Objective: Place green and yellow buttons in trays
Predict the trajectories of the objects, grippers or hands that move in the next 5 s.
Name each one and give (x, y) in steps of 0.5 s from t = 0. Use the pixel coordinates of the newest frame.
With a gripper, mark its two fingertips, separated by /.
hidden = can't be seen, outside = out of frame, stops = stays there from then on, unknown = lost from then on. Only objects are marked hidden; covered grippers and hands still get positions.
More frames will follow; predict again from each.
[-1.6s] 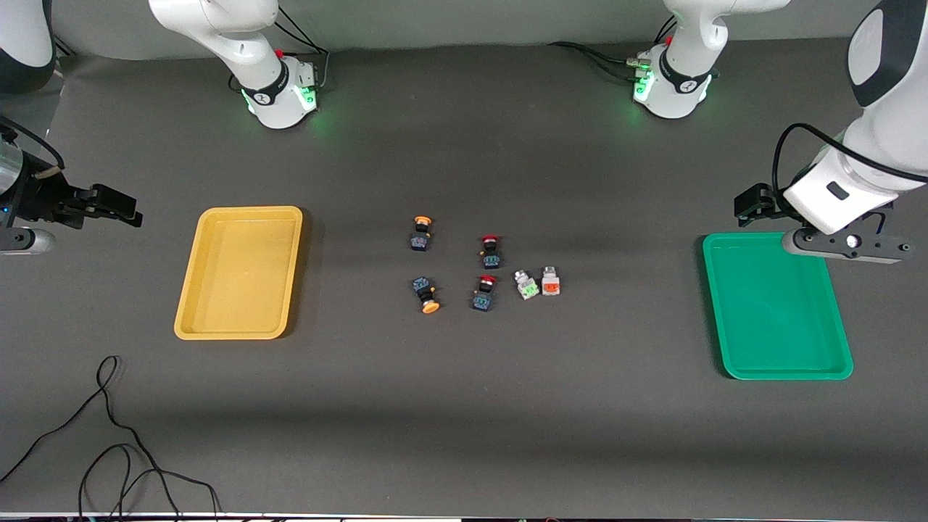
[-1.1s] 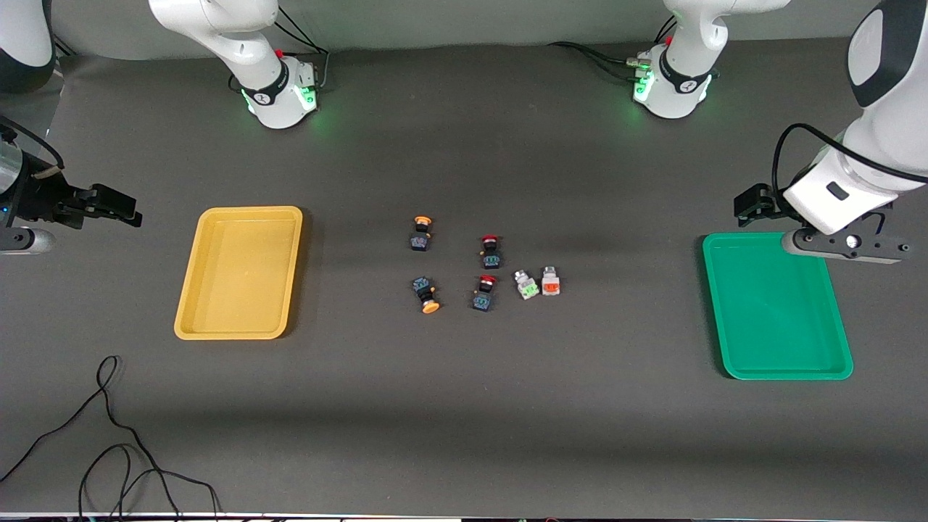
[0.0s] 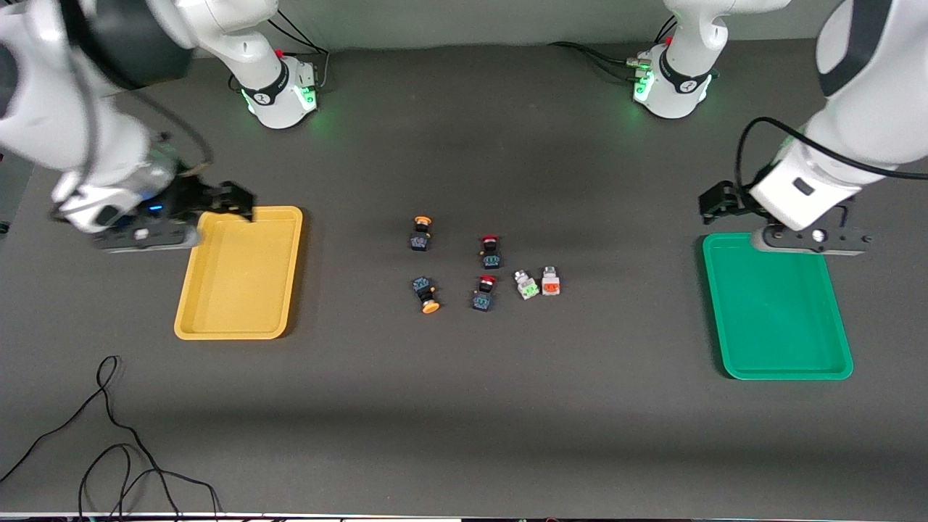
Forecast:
yellow-capped black button: (420, 232) (420, 232) (420, 232) (421, 232) (422, 232) (423, 232) (426, 230) (387, 223) (253, 239) (192, 262) (204, 280)
white-bodied green button: (550, 281) hidden hidden hidden hidden hidden hidden hidden (790, 276) (791, 281) (791, 289)
robot's left gripper: (706, 220)/(764, 222) (618, 246)/(670, 242) (557, 271)/(600, 266) (535, 276)/(573, 274) (535, 275)/(572, 275) (538, 278)/(573, 278) (551, 285)/(567, 284) (612, 278)/(631, 275) (745, 267)/(765, 267) (800, 279)/(821, 282) (788, 289)/(806, 292)
robot's right gripper: (200, 221)/(252, 218) (316, 184)/(366, 185) (386, 171)/(432, 174) (395, 210)/(434, 214) (397, 237)/(433, 241) (402, 242)/(431, 245) (411, 244)/(426, 246) (392, 226)/(410, 229) (239, 266)/(260, 265) (152, 279)/(170, 277) (202, 293)/(216, 291)

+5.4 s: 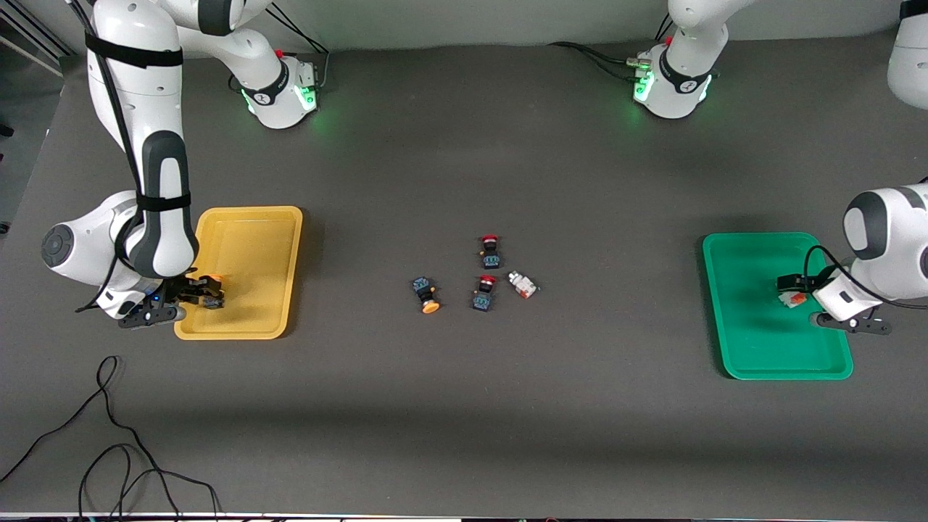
yellow-capped black button: (425, 296) (425, 296) (425, 296) (425, 296) (425, 296) (424, 296) (423, 298) (404, 295) (373, 289) (258, 287) (239, 284)
white-bodied green button: (522, 284) (522, 284) (522, 284) (522, 284) (522, 284) (522, 284) hidden hidden hidden hidden (737, 251)
robot's left gripper: (783, 288)/(825, 292) (784, 261)/(833, 264) (651, 267)/(697, 256) (563, 293)/(598, 277) (529, 303)/(554, 278) (518, 296)/(542, 272) (514, 295)/(536, 273) (521, 291)/(531, 282) (548, 287)/(558, 278) (633, 271)/(649, 264) (729, 261)/(748, 258)
robot's right gripper: (197, 300)/(218, 296) (172, 300)/(212, 293) (225, 299)/(269, 285) (343, 287)/(386, 269) (383, 290)/(423, 275) (394, 292)/(431, 282) (406, 293)/(434, 285) (405, 294)/(421, 290) (362, 279)/(380, 275) (248, 276)/(267, 275) (233, 273)/(249, 272)

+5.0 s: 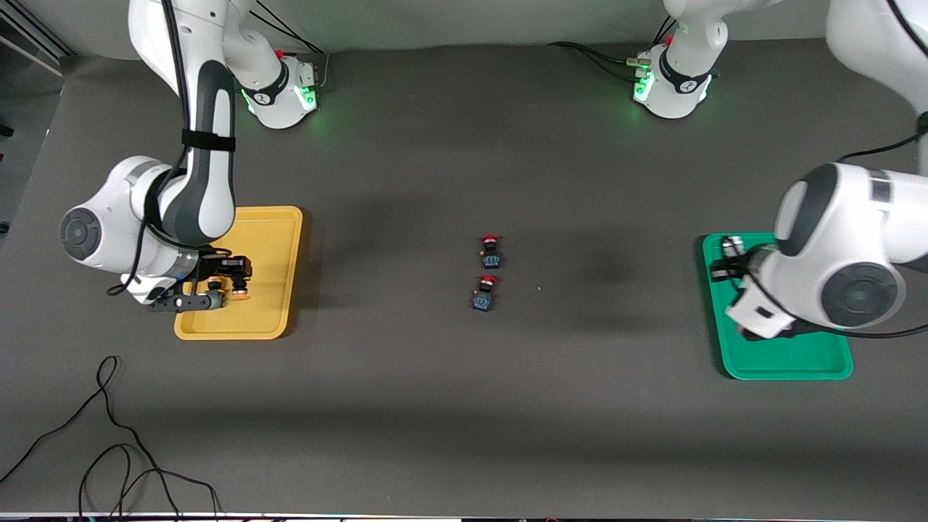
yellow-capped black button: (238, 284) (255, 286) stops
white-bodied green button: (734, 251) (795, 264) (782, 278) (769, 289) (759, 295) stops
robot's left gripper: (725, 261)/(744, 258) (789, 273)/(808, 272) (774, 289)/(791, 289) (766, 297)/(782, 296) (753, 302)/(774, 301) (754, 293)/(800, 290) (775, 231)/(833, 225) (788, 202)/(852, 198) (774, 203)/(837, 201) (753, 204)/(815, 202) (739, 210)/(798, 210)
robot's right gripper: (231, 273)/(248, 272) (248, 277)/(263, 277) (237, 283)/(268, 280) (199, 276)/(239, 270) (168, 263)/(213, 254) (142, 256)/(192, 248) (124, 241)/(174, 236) (95, 218)/(145, 213) (87, 213)/(138, 209) (78, 211)/(133, 207) (74, 210)/(128, 207)

